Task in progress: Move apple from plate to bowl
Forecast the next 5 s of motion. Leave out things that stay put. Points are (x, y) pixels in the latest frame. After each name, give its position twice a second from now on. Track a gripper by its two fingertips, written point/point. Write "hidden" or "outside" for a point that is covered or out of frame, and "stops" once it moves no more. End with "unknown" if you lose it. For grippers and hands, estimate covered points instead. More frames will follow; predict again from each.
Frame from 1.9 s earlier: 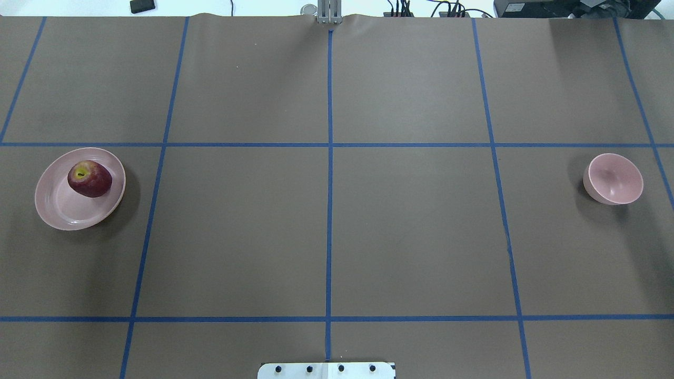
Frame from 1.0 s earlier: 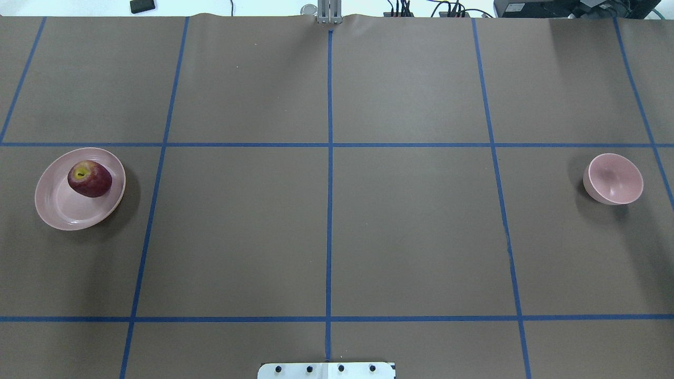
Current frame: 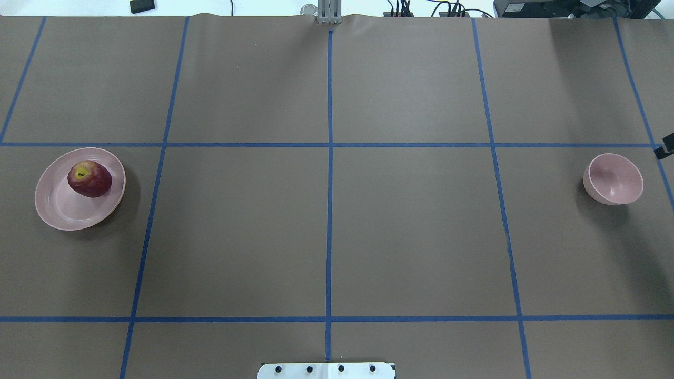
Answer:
small pink bowl: (613, 179) (613, 179) (613, 179) (603, 178) (593, 158) (586, 132) (568, 115) (528, 106) (498, 107) (464, 115) (431, 127)
robot's left gripper: outside outside/(29, 116) outside/(34, 113) (4, 110)/(43, 112) (29, 124)/(67, 123) (54, 139)/(92, 140) (63, 158)/(101, 160) (63, 165)/(101, 167) (69, 173)/(107, 175) (75, 178)/(111, 181) (77, 169)/(111, 171)
robot's right gripper: (657, 155)/outside (619, 159)/(650, 150) (609, 170)/(636, 163) (611, 177)/(613, 176) (610, 160)/(611, 160) (603, 131)/(604, 131) (589, 119)/(590, 119) (548, 113)/(549, 113) (518, 114)/(520, 114) (485, 119)/(487, 119) (454, 133)/(456, 133)

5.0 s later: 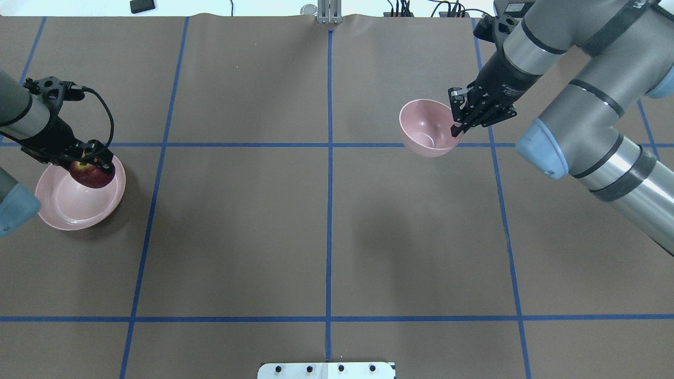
red apple: (93, 171) (116, 148) (143, 136) (178, 149) (194, 154) (218, 157) (269, 150) (306, 145) (324, 146) (323, 154) (321, 155)
small pink bowl: (431, 127) (394, 139) (357, 132) (333, 146) (321, 152) stops
robot's left gripper: (77, 169)/(111, 170) (99, 147)/(135, 147) (124, 136)/(162, 134) (162, 148)/(199, 145) (177, 153)/(214, 151) (191, 159)/(228, 157) (254, 156)/(291, 149) (301, 141)/(336, 133) (307, 149)/(341, 142) (307, 155)/(339, 148) (299, 153)/(336, 144)
robot's right gripper: (454, 133)/(455, 134) (419, 143)/(421, 143) (382, 135)/(383, 135) (355, 146)/(356, 146) (344, 151)/(346, 151) (346, 134)/(370, 135) (400, 114)/(437, 116) (472, 111)/(512, 108) (505, 109)/(545, 108) (516, 107)/(557, 107) (525, 105)/(567, 105)

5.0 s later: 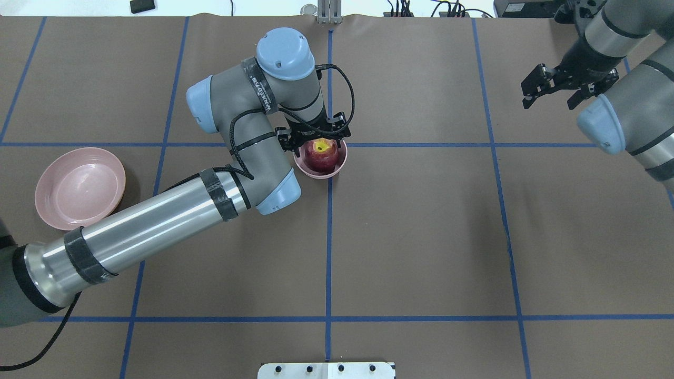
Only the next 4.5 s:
robot's left gripper: (299, 152)/(336, 144) (263, 137)/(301, 131) (174, 110)/(213, 111) (28, 92)/(70, 101) outside outside outside outside stops
robot's right gripper: (526, 105)/(567, 105) (569, 103)/(611, 102) (625, 124)/(669, 119) (653, 143)/outside outside outside outside stops

